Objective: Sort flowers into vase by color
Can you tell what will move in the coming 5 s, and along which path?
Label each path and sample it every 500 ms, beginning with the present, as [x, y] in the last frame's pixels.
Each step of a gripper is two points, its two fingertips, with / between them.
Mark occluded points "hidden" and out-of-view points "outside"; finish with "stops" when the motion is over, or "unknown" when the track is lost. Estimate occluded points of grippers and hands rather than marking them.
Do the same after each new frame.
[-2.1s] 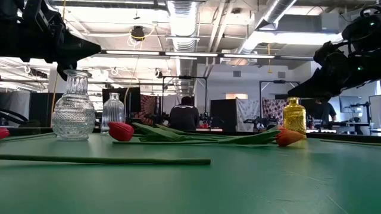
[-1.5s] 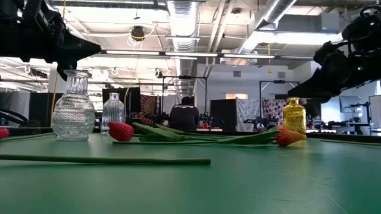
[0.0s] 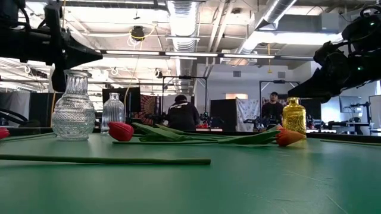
red tulip with green leaves: [167, 133] [167, 133] [167, 133] [167, 133] [167, 133] [167, 133] [168, 133] [178, 124] [216, 83] [254, 42] [278, 35]
robot's left gripper: [102, 56]/[102, 56] [102, 25]/[102, 25] [110, 11]/[110, 11] [115, 28]/[115, 20] [115, 30]/[117, 23] [116, 33]/[118, 26] [117, 36]/[120, 29] [120, 39]/[123, 31] [123, 30]/[127, 22] [118, 32]/[125, 25] [117, 33]/[124, 27]
robot's right gripper: [288, 95]/[288, 96] [281, 64]/[280, 65] [243, 44]/[243, 45] [208, 74]/[209, 77] [216, 122]/[214, 123] [223, 139]/[221, 139] [227, 150]/[226, 150] [215, 122]/[215, 122] [221, 74]/[221, 74] [258, 39]/[258, 39] [285, 54]/[285, 54]

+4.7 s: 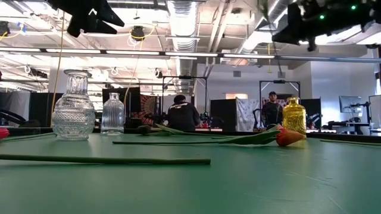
red tulip with green leaves: [269, 25] [283, 42] [286, 49] [283, 56] [280, 65] [277, 72] [278, 71] stops
round clear glass vase: [74, 109] [74, 109] [74, 109] [74, 109] [74, 109] [74, 109] [74, 109] [74, 109] [74, 110] [74, 114] [74, 118]
robot's left gripper: [118, 32]/[124, 26] [116, 34]/[124, 28] [116, 35]/[124, 28] [116, 35]/[123, 28] [115, 37]/[123, 31] [115, 38]/[122, 32] [115, 38]/[122, 32] [119, 37]/[125, 30] [110, 46]/[109, 33] [85, 63]/[82, 50] [68, 67]/[60, 51]
robot's right gripper: [273, 40]/[273, 40] [287, 60]/[288, 60] [287, 63]/[287, 63] [283, 71]/[283, 71] [282, 72]/[283, 72] [282, 75]/[285, 76] [286, 76]/[294, 78] [291, 59]/[292, 64] [291, 53]/[282, 62] [269, 45]/[252, 53] [227, 34]/[215, 43]

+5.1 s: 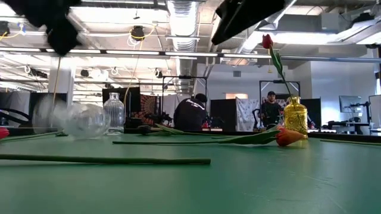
round clear glass vase: [74, 119] [70, 121] [70, 122] [75, 121] [69, 105] [60, 58] [59, 67] [73, 99] [82, 106] [91, 107] [96, 108]
robot's left gripper: [92, 43]/[86, 28] [66, 77]/[72, 66] [43, 115]/[53, 110] [44, 141]/[52, 141] [55, 120]/[64, 114] [25, 33]/[45, 20] [44, 40]/[68, 37] [64, 75]/[86, 74] [69, 84]/[96, 80] [78, 89]/[106, 85] [86, 89]/[113, 83]
robot's right gripper: [224, 33]/[213, 42] [239, 32]/[226, 41] [240, 50]/[228, 55] [249, 61]/[236, 64] [246, 68]/[235, 69] [245, 69]/[233, 70] [238, 67]/[227, 67] [246, 71]/[233, 71] [249, 75]/[236, 74] [248, 76]/[236, 75] [246, 77]/[235, 77]

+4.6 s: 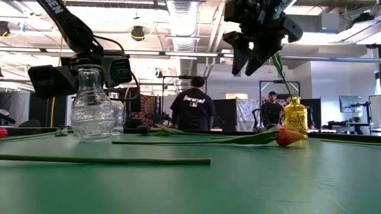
round clear glass vase: [92, 108] [97, 108] [103, 108] [111, 108] [120, 110] [126, 110] [127, 110] [132, 111] [139, 112] stops
robot's left gripper: [81, 89]/[109, 84] [86, 90]/[113, 84] [90, 97]/[116, 90] [105, 97]/[130, 89] [110, 95]/[135, 87] [117, 97]/[139, 92] [116, 98]/[138, 92] [120, 104]/[139, 97] [122, 106]/[141, 98] [129, 103]/[146, 93] [154, 69]/[167, 55]

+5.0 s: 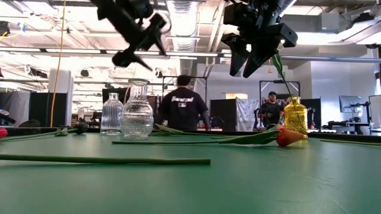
round clear glass vase: [138, 112] [138, 112] [138, 112] [138, 112] [138, 112] [120, 104] [92, 92] [66, 99] [60, 106] stops
robot's left gripper: [154, 69]/[167, 55] [154, 58]/[153, 48] [152, 67]/[144, 60] [144, 94]/[135, 89] [144, 94]/[137, 90] [144, 86]/[139, 82] [108, 66]/[101, 58] [77, 75]/[66, 66] [75, 76]/[59, 66] [67, 73]/[46, 56] [71, 57]/[56, 47]
robot's right gripper: [245, 77]/[233, 76] [245, 76]/[237, 78] [245, 72]/[238, 75] [243, 72]/[237, 75] [244, 72]/[237, 75] [243, 72]/[237, 75] [239, 70]/[234, 73] [226, 62]/[222, 66] [221, 59]/[218, 63] [221, 59]/[218, 63] [226, 42]/[221, 48]

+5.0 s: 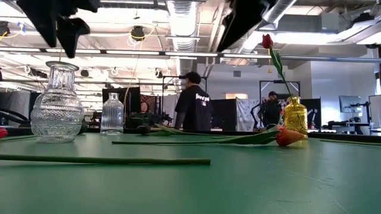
red tulip with green leaves: [374, 144] [374, 144] [374, 144] [353, 108] [333, 73] [312, 37] [307, 17] [307, 32] [305, 37] [300, 42] [300, 49]
robot's left gripper: [71, 57]/[56, 47] [104, 13]/outside [115, 28]/[116, 16] [116, 34]/[121, 21] [115, 35]/[122, 22] [118, 33]/[126, 20] [137, 16]/[144, 1] [141, 19]/[148, 2] stops
robot's right gripper: [226, 42]/[221, 48] [344, 40]/[316, 50] outside/[374, 117] outside/[375, 153] outside [305, 27]/[304, 28] [309, 11]/[309, 11] [306, 31]/[306, 31] [303, 36]/[304, 36] [298, 42]/[298, 42] [298, 53]/[298, 53]

